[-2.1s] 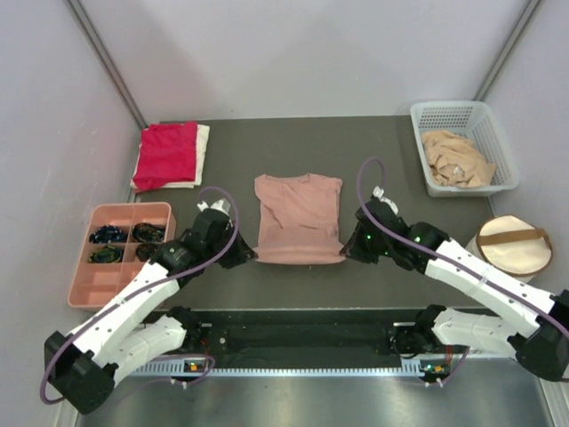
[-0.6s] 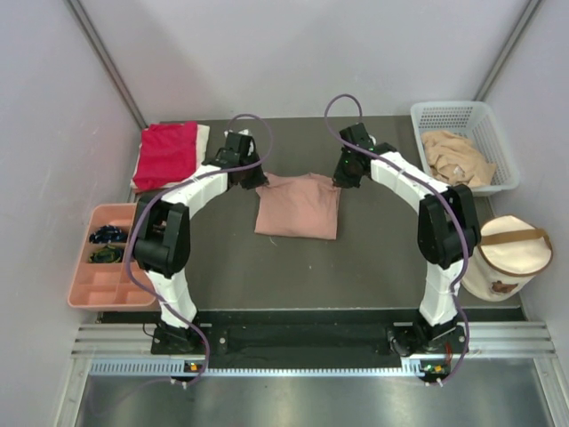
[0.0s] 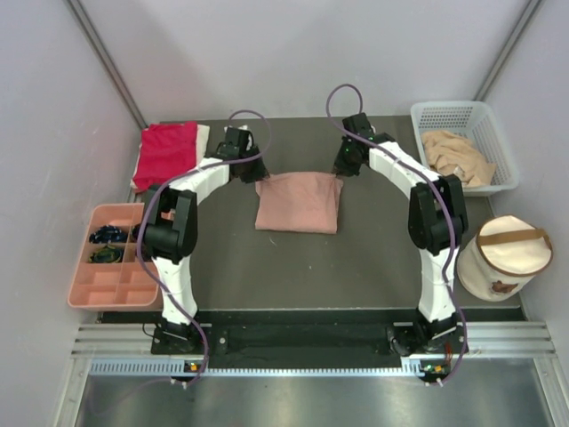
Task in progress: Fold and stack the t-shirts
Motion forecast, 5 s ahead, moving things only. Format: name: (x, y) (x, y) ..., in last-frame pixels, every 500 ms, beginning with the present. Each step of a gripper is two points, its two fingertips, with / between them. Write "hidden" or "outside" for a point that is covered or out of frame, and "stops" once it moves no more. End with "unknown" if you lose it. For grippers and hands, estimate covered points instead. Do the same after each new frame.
pink t-shirt: (298, 202) (298, 202) (298, 202) (298, 202) (298, 202) (298, 202) (298, 195) (297, 185) (294, 180) stops
robot's left gripper: (261, 178)/(268, 175) (230, 172)/(252, 160) (240, 211)/(264, 201) (245, 233)/(270, 224) (249, 242)/(274, 231) (259, 223)/(281, 212) (265, 216)/(265, 216) (259, 175)/(260, 175) (245, 177)/(272, 176) (266, 216)/(287, 203) (275, 210)/(289, 190)
robot's right gripper: (334, 172)/(337, 173) (351, 167)/(366, 173) (327, 203)/(349, 208) (326, 209)/(348, 215) (332, 216)/(354, 221) (337, 220)/(360, 225) (338, 224)/(361, 230) stops

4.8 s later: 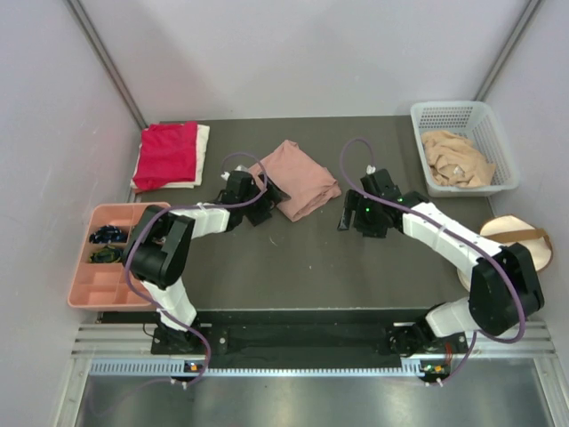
pink t-shirt: (294, 180) (295, 180) (299, 185) (301, 213) (301, 220) (301, 220) (301, 220) (308, 221) (307, 218) (283, 203) (266, 185)
robot's left gripper: (271, 214)/(289, 197) (283, 202)/(292, 184) (287, 205)/(288, 204) (279, 231)/(281, 231) (252, 243)/(274, 236) (270, 238)/(282, 223) (266, 221)/(282, 207) (279, 225)/(296, 215) (290, 227)/(290, 227) (262, 194)/(262, 193) (254, 166)/(254, 166)
robot's right gripper: (340, 228)/(362, 233) (342, 229)/(365, 234) (344, 228)/(367, 233) (345, 227)/(369, 233) (345, 228)/(369, 233) (345, 226)/(368, 232) (345, 226)/(368, 231) (345, 226)/(368, 231) (347, 228)/(371, 234) (348, 233)/(378, 240) (350, 240)/(379, 247)

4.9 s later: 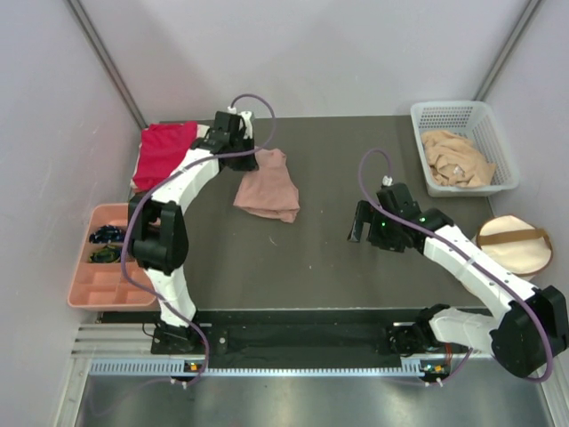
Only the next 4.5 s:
pink t-shirt: (268, 187) (253, 173) (214, 156) (196, 152) (185, 150) (178, 150) stops
robot's left gripper: (255, 168)/(255, 168) (234, 155)/(235, 155) (198, 137)/(198, 137) (163, 139)/(164, 139) (156, 136)/(156, 136) (144, 136)/(145, 136) (127, 132)/(157, 129) (180, 133)/(211, 131) (188, 176)/(220, 172) (186, 216)/(217, 211)
robot's right gripper: (350, 238)/(379, 245) (342, 241)/(370, 248) (334, 250)/(362, 257) (329, 248)/(355, 255) (325, 250)/(351, 256) (322, 249)/(348, 256) (321, 249)/(348, 256) (325, 237)/(353, 241) (366, 219)/(396, 221) (394, 237)/(427, 243)

